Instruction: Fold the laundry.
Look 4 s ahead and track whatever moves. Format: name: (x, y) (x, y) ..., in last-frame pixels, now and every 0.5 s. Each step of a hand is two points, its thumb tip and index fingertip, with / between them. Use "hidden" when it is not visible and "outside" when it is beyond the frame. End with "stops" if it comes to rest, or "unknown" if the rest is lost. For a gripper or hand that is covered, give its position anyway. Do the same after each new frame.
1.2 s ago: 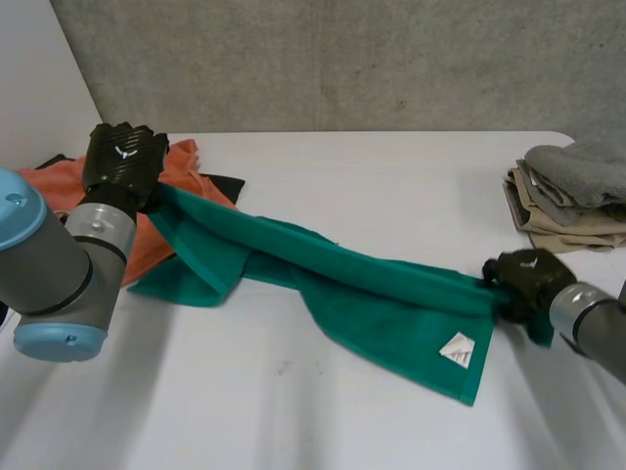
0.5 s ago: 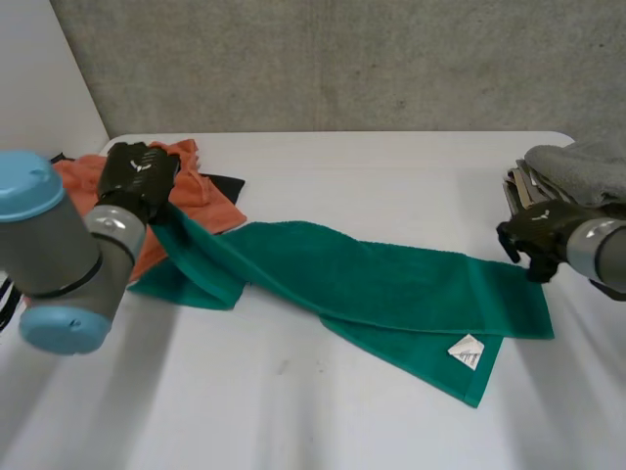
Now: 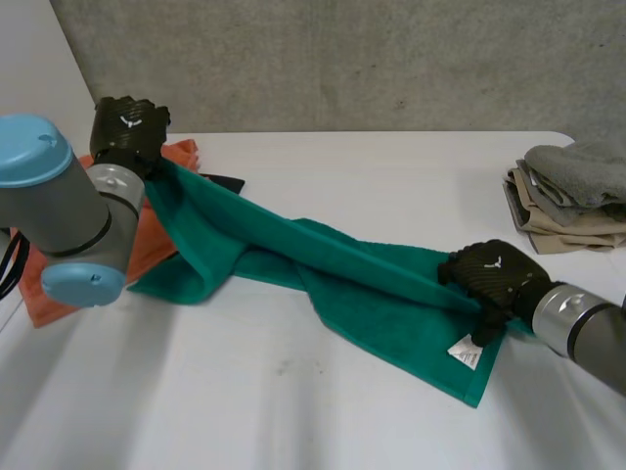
green towel: (328, 276) (329, 271) (329, 274) (329, 273) (331, 272) (358, 261) (360, 126) (338, 127) (359, 231)
left robot hand: (155, 170)/(161, 155) (149, 166)/(155, 151) (152, 175)/(158, 160) (152, 176)/(158, 161) (152, 179)/(158, 164) (123, 183)/(131, 166) outside (180, 145)/(187, 123) (166, 247)/(181, 223)
right robot hand: (477, 341)/(443, 280) (486, 327)/(462, 269) (469, 351)/(442, 293) (471, 336)/(446, 284) (474, 297)/(456, 266) (542, 217)/(517, 196) outside (494, 164)/(479, 135) (566, 274)/(539, 246)

